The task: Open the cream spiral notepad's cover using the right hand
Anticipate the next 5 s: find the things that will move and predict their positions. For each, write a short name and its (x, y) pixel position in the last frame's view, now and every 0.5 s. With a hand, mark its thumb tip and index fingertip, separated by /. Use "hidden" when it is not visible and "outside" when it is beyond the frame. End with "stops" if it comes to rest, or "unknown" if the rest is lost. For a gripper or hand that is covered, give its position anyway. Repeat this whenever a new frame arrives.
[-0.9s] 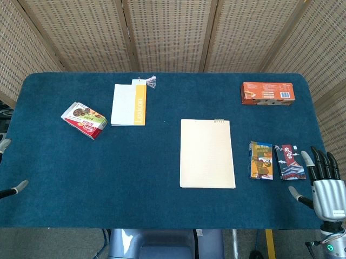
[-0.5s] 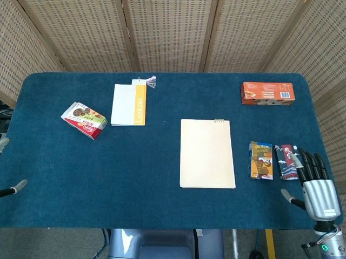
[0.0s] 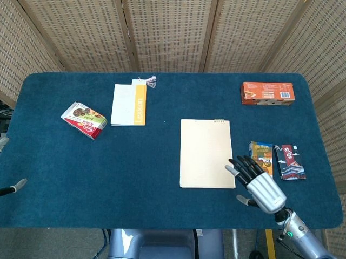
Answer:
cream spiral notepad: (207, 154) (207, 154) (207, 154) (207, 154) (207, 154) (207, 154) (206, 153) (206, 150) (204, 143) (202, 137) (201, 133)
right robot hand: (237, 196)/(225, 166) (225, 194)/(207, 169) (220, 192)/(202, 171) (219, 190)/(202, 170) (218, 189)/(201, 173) (216, 188)/(201, 172) (215, 185)/(201, 171) (214, 181)/(201, 167) (214, 171)/(203, 155) (212, 161)/(201, 144) (209, 156)/(197, 140)

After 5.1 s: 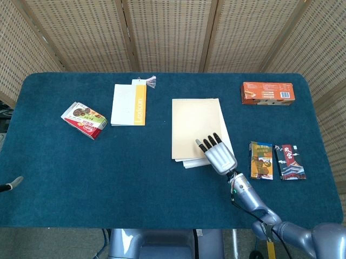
cream spiral notepad: (201, 133) (201, 130) (201, 130) (200, 132) (199, 141) (198, 161) (198, 178) (198, 173) (207, 155) (209, 150) (207, 151)
left robot hand: (23, 177)/(3, 135) (23, 178)/(3, 136) (23, 178)/(3, 136) (22, 178)/(3, 136) (23, 179)/(3, 137) (24, 179)/(4, 138) (24, 179)/(4, 138) (26, 179)/(8, 137) (28, 177)/(11, 136) (30, 174)/(14, 134) (31, 173)/(16, 133)
right robot hand: (208, 156)/(196, 140) (207, 152)/(202, 145) (208, 152)/(203, 145) (208, 154)/(204, 148) (209, 166)/(204, 162) (206, 190)/(201, 189) (208, 198)/(203, 196) (222, 144)/(220, 138) (247, 108)/(248, 101) (253, 104)/(259, 81) (250, 103)/(263, 67)

